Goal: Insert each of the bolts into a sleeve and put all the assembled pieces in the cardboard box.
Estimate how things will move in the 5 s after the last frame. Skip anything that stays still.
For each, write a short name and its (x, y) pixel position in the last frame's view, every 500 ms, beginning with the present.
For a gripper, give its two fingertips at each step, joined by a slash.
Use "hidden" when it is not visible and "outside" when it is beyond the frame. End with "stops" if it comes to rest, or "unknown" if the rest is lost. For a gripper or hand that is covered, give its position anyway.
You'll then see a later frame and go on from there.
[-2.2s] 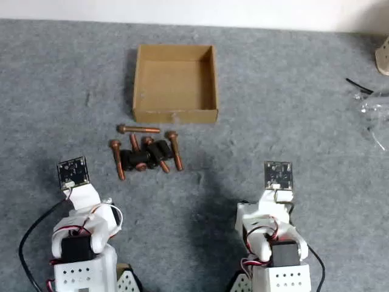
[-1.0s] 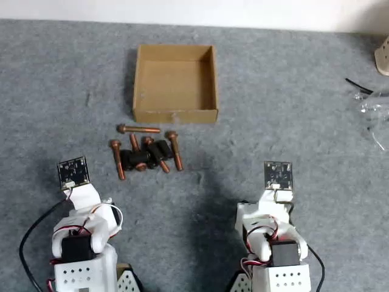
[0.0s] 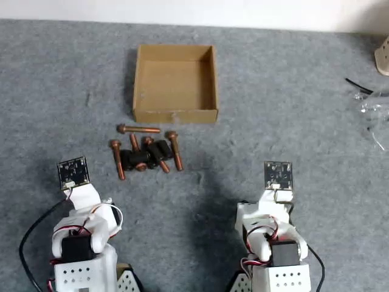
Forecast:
left gripper: (92, 215)/(98, 214) (108, 213)/(114, 213) (99, 201)/(106, 201) (77, 192)/(84, 192) (79, 170)/(86, 170) (81, 149)/(88, 148) (82, 150)/(90, 149) (84, 156)/(91, 154) (82, 158)/(89, 155) stops
right gripper: (251, 213)/(258, 214) (251, 213)/(258, 214) (251, 213)/(258, 214) (251, 213)/(258, 214) (258, 209)/(265, 210) (266, 205)/(273, 206) (243, 190)/(250, 190) (212, 173)/(219, 169) (175, 164)/(185, 157) (150, 159)/(164, 151) (148, 159)/(163, 149)

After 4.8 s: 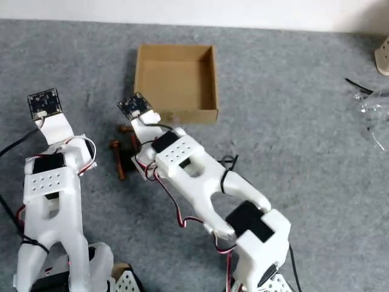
copper bolt: (117, 159) (117, 159) (112, 161) (110, 161) (107, 162) stops
copper bolt: (137, 153) (137, 153) (134, 153) (133, 153) (131, 154) stops
black sleeve: hidden hidden hidden hidden hidden hidden hidden hidden (189, 143) (215, 155) (230, 163)
black sleeve: (126, 160) (126, 160) (122, 162) (120, 162) (118, 163) (114, 163) stops
black sleeve: (139, 158) (138, 157) (131, 155) (125, 145) (117, 140) stops
right gripper: (148, 159)/(163, 149) (146, 159)/(162, 148) (145, 158)/(162, 148) (145, 158)/(161, 148) (146, 158)/(159, 149) (148, 157)/(159, 150) (151, 154)/(162, 148) (160, 147)/(171, 142) (184, 150)/(195, 146) (209, 162)/(221, 159) (224, 169)/(236, 167)

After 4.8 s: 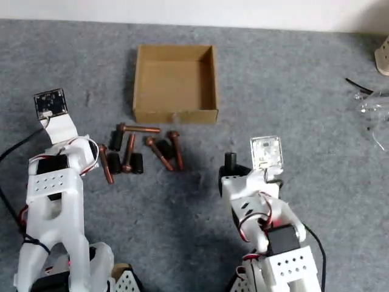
copper bolt: (138, 129) (138, 129) (138, 129) (138, 129) (138, 129) (138, 128) (139, 131) (142, 151) (146, 171) (148, 184) (148, 189)
left gripper: (82, 158)/(89, 156) (84, 149)/(92, 149) (94, 132)/(102, 135) (114, 122)/(121, 131) (126, 122)/(131, 135) (129, 124)/(132, 135) (132, 129)/(134, 135) (135, 148)/(135, 154) (138, 167)/(137, 173) (140, 180)/(139, 187) (140, 185)/(139, 192)

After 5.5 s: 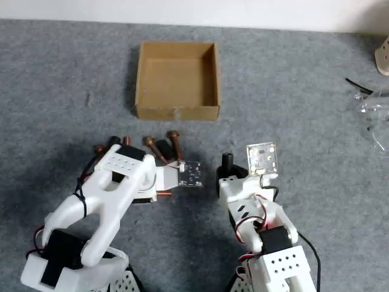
left gripper: (140, 190)/(140, 197) (139, 183)/(145, 197) (138, 168)/(152, 174) (140, 174)/(155, 174) (143, 185)/(158, 181) (144, 192)/(159, 185) (141, 192)/(156, 184) (138, 192)/(153, 183) (136, 193)/(151, 184) (135, 195)/(151, 185) (141, 192)/(147, 189)

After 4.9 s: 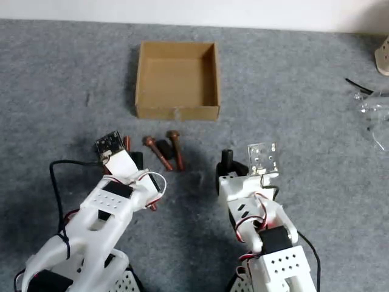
copper bolt: (143, 190) (143, 190) (139, 179) (132, 180) (126, 181) (120, 182) (120, 178) (118, 167) (110, 156) (111, 149) (119, 141)
black sleeve: (227, 159) (227, 159) (227, 159) (227, 162) (227, 164) (227, 167) (227, 167) (227, 167) (226, 167) (209, 168) (181, 172)
left gripper: (141, 192)/(147, 189) (141, 192)/(147, 189) (136, 181)/(142, 178) (130, 182)/(137, 179) (124, 183)/(131, 180) (117, 184)/(125, 181) (117, 180)/(125, 176) (114, 169)/(124, 164) (106, 156)/(116, 151) (106, 147)/(116, 142) (113, 138)/(123, 133)
right gripper: (221, 165)/(234, 164) (221, 165)/(234, 164) (221, 165)/(234, 164) (220, 168)/(234, 166) (220, 170)/(234, 168) (220, 172)/(233, 170) (220, 172)/(233, 170) (220, 172)/(233, 170) (219, 172)/(233, 170) (203, 174)/(216, 171) (176, 180)/(188, 174)

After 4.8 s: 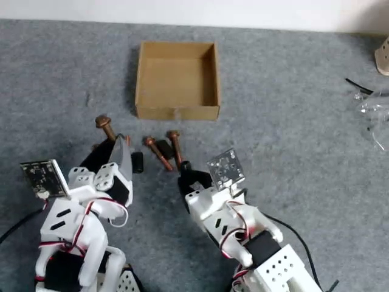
copper bolt: (115, 143) (124, 139) (130, 140) (132, 148) (137, 153) (140, 155) (149, 161) (160, 169) (161, 169) (167, 173) (175, 181)
black sleeve: (187, 170) (173, 175) (166, 177) (157, 185) (155, 187) (157, 184) (162, 182) (168, 179) (169, 179) (170, 178) (173, 178)
left gripper: (110, 139)/(120, 134) (119, 137)/(129, 132) (126, 140)/(135, 135) (128, 149)/(138, 142) (133, 154)/(142, 148) (136, 156)/(145, 151) (145, 161)/(153, 156) (155, 167)/(163, 163) (156, 167)/(164, 163) (151, 164)/(165, 156) (143, 158)/(164, 143)
right gripper: (181, 178)/(194, 173) (168, 182)/(180, 175) (162, 185)/(173, 177) (154, 192)/(164, 183) (152, 194)/(162, 185) (154, 192)/(165, 183) (158, 190)/(169, 181) (163, 187)/(174, 178) (165, 186)/(175, 177) (166, 185)/(177, 175) (168, 183)/(179, 174)

